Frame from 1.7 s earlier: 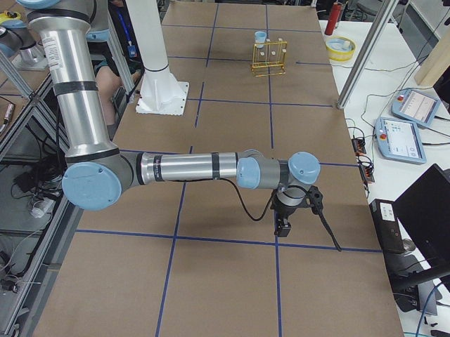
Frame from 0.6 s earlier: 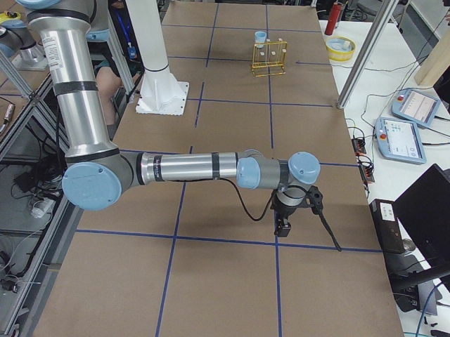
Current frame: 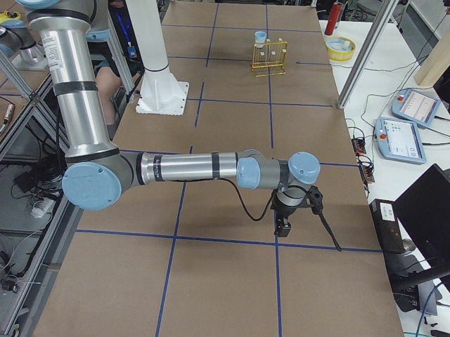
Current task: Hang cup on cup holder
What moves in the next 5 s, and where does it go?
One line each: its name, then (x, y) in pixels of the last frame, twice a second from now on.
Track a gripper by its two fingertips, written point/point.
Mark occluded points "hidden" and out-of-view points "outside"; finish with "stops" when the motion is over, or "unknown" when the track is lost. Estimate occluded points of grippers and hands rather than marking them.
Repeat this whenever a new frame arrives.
robot's left gripper: outside outside outside outside outside/(266, 3) (268, 5)/(266, 11) (262, 12)/(262, 17) (258, 14)/(259, 20) (255, 19)/(256, 26) (253, 27)/(254, 34) (252, 32)/(253, 39)

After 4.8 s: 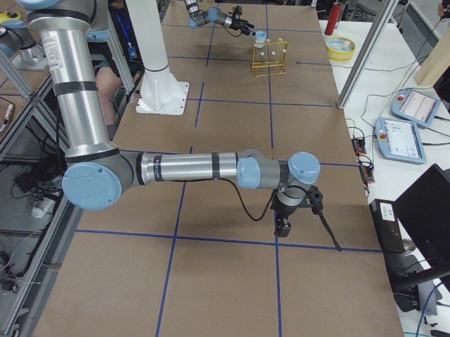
robot's left gripper: (253, 31)/(254, 37) (251, 34)/(252, 41) (251, 37)/(252, 44) (254, 35)/(255, 43) (257, 36)/(258, 44) (260, 38)/(262, 45) (262, 39)/(264, 46) (262, 40)/(264, 48) (262, 43)/(263, 50) (262, 44)/(264, 49) (262, 41)/(264, 46)

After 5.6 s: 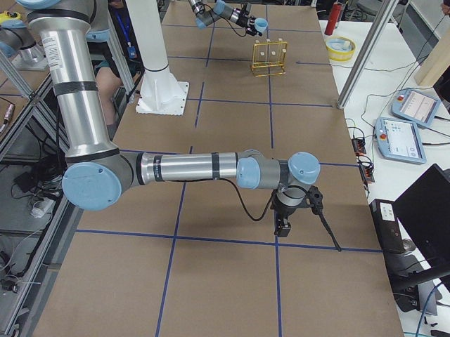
light blue cup: (259, 25) (262, 18) (264, 12) (265, 6) (265, 5) (261, 13) (258, 20) (255, 26) (256, 30) (257, 34) (257, 35)
robot's left gripper: (262, 30)/(261, 37) (266, 18)/(263, 28) (269, 10)/(266, 21) (271, 0)/(268, 11) outside/(268, 3) (263, 4)/(261, 8) (259, 20)/(257, 22) (260, 25)/(258, 27) (260, 29)/(259, 30) (261, 33)/(260, 35) (261, 36)/(260, 37)

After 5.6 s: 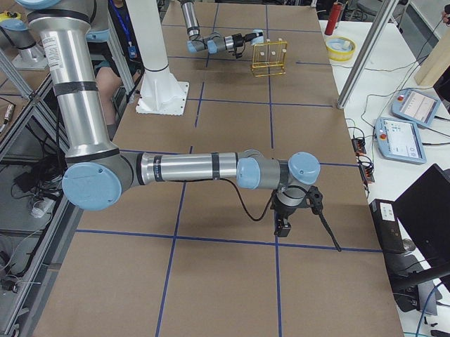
light blue cup: (257, 37) (257, 40) (256, 44) (256, 47) stops
robot's left gripper: (261, 36)/(260, 38) (262, 37)/(260, 39) (261, 38)/(259, 40) (261, 33)/(259, 37) (258, 19)/(257, 27) (256, 11)/(256, 26) (256, 15)/(255, 31) (256, 15)/(253, 27) (260, 17)/(254, 26) stops

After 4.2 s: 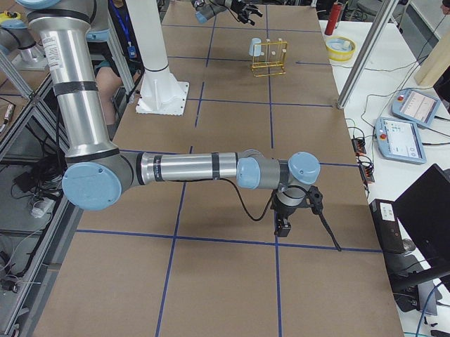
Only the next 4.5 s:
robot's left gripper: (261, 19)/(254, 27) (262, 19)/(254, 26) (260, 20)/(254, 25) (256, 16)/(253, 21) (256, 12)/(254, 17) (257, 8)/(256, 13) (257, 4)/(254, 9) outside/(250, 5) outside/(253, 1) outside/(255, 1)

